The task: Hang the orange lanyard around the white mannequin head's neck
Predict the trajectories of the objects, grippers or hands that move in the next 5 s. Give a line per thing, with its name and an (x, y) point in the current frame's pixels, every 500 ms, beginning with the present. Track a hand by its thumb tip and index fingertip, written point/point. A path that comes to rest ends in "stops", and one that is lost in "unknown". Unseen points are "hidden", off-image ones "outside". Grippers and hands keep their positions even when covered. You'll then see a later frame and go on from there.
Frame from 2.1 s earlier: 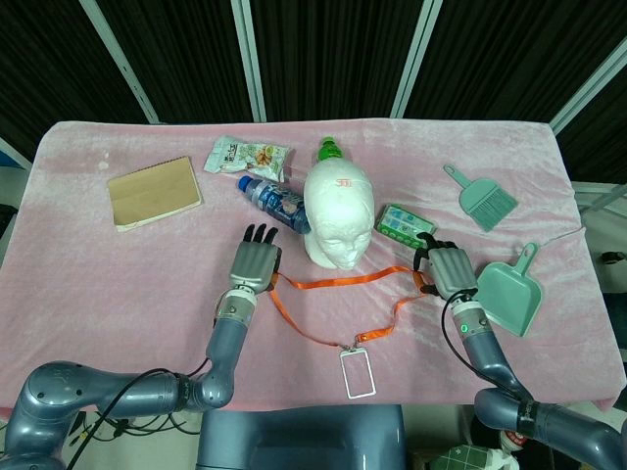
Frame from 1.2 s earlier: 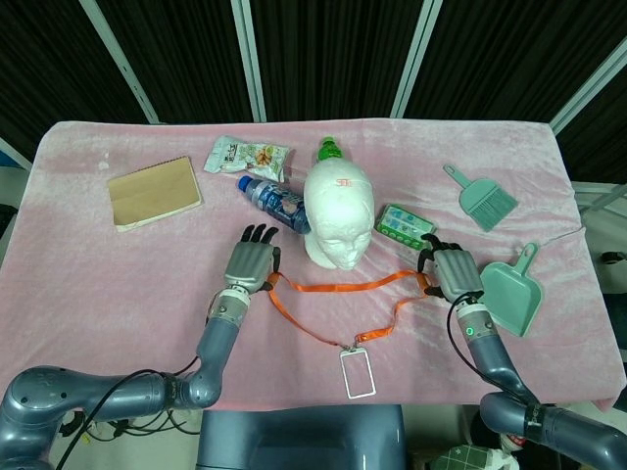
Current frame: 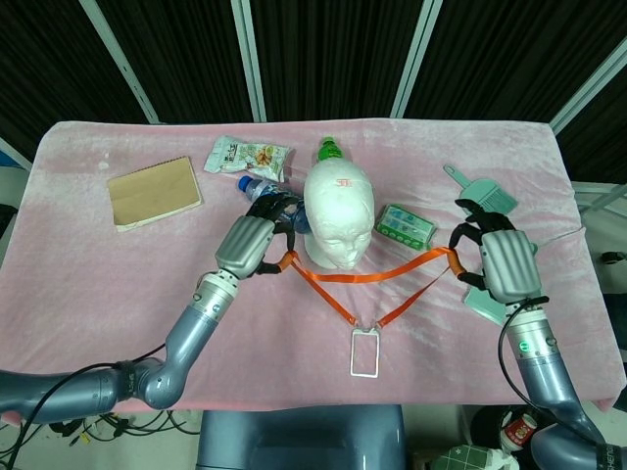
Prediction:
orange lanyard with badge holder: (368, 297) (353, 258) (347, 241) (345, 217) (345, 204) (343, 198) (342, 190) (341, 196) (340, 220) (338, 230) (338, 230)
left robot hand: (292, 253)/(290, 251) (275, 223)/(272, 221) (268, 203)/(266, 201) (260, 181)/(258, 178) (260, 179)/(257, 166) (262, 176)/(259, 164) (256, 172)/(253, 162) (257, 181)/(250, 165) (263, 194)/(250, 160) (257, 193)/(240, 144) (213, 212)/(202, 158)
right robot hand: (451, 251)/(451, 248) (434, 234)/(434, 231) (427, 206)/(427, 202) (426, 170)/(426, 167) (419, 144)/(420, 140) (419, 136)/(420, 133) (425, 136)/(426, 132) (418, 150)/(419, 141) (404, 168)/(406, 141) (418, 176)/(428, 126) (500, 192)/(508, 169)

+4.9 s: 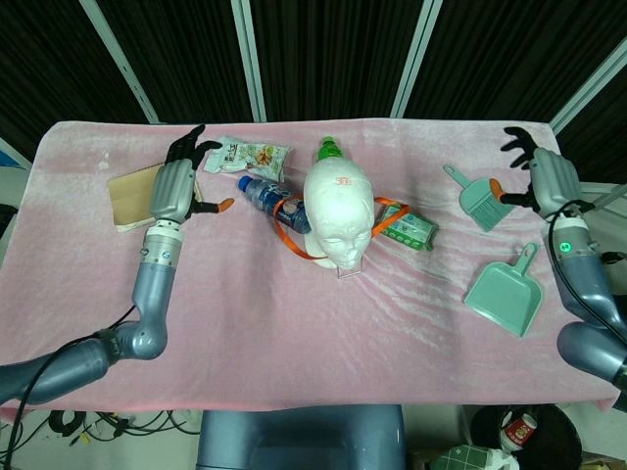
orange lanyard with badge holder: (338, 230) (338, 230) (338, 230) (338, 230) (338, 230) (338, 230) (338, 230) (338, 230) (342, 235) (351, 247) (360, 252)
left robot hand: (233, 200)/(222, 146) (132, 259)/(121, 205) (90, 316)/(73, 263) (85, 322)/(68, 269) (84, 320)/(65, 267) (82, 317)/(62, 265) (78, 316)/(55, 264) stops
right robot hand: (492, 179)/(501, 149) (533, 245)/(536, 251) (485, 292)/(489, 299) (440, 296)/(427, 274) (412, 282)/(399, 264) (393, 279)/(379, 263) (375, 278)/(361, 263) (365, 280)/(350, 271) (364, 283)/(354, 293) (374, 294)/(367, 306) (385, 305)/(380, 318)

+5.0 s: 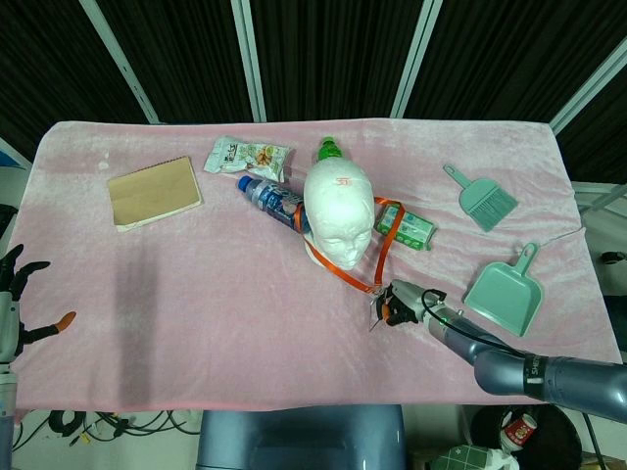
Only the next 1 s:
right robot hand: (385, 305)/(380, 318) (368, 335)/(362, 298) (419, 286)/(434, 285)

